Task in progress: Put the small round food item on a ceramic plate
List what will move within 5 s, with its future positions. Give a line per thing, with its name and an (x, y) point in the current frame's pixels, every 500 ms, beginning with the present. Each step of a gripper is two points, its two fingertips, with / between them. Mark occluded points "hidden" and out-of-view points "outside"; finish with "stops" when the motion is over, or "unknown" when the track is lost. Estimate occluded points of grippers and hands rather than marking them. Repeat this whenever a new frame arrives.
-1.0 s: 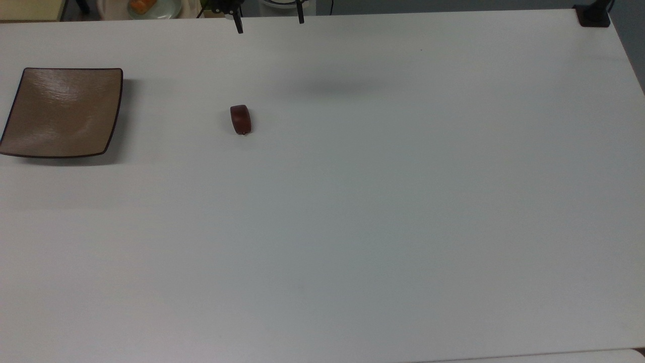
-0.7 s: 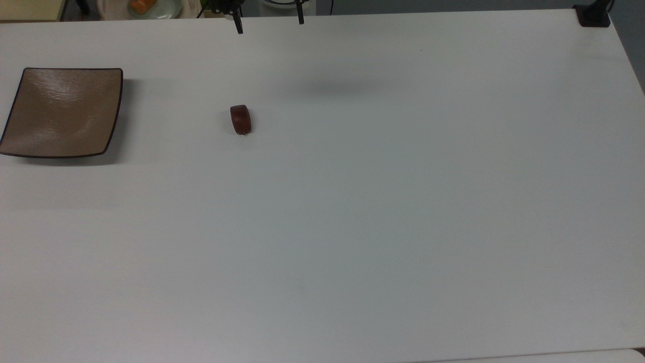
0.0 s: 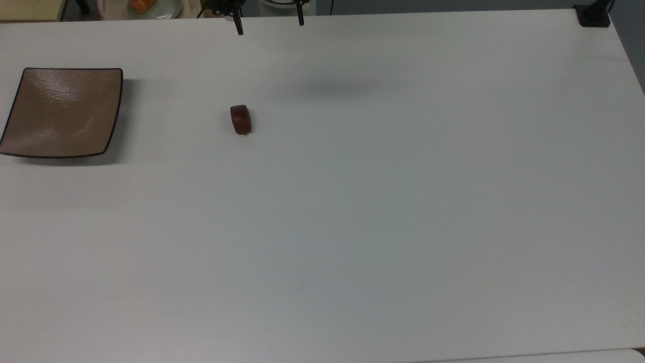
small reddish-brown food piece: (241, 120) (241, 120) (241, 120) (241, 120) (241, 120) (241, 120) (240, 121) (232, 109) (209, 70) (156, 42) (81, 59)
black two-finger gripper: (241, 34)/(301, 25) (245, 70)/(301, 61) (233, 87)/(285, 81) (217, 104)/(266, 100) (214, 117)/(260, 112) (218, 125)/(261, 119) (229, 125)/(250, 122) (224, 110)/(242, 107) (200, 71)/(220, 68) (145, 42)/(169, 40) (70, 60)/(95, 59)

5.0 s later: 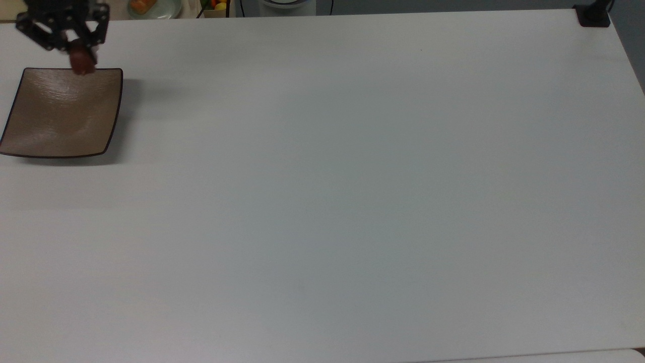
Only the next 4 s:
small reddish-brown food piece: (82, 57) (64, 94) (65, 111) (68, 119) stops
black two-finger gripper: (71, 57)/(96, 56) (53, 96)/(77, 95) (54, 115)/(78, 112) (49, 120)/(86, 116) (40, 107)/(91, 101) outside outside outside (240, 26)/(302, 24)

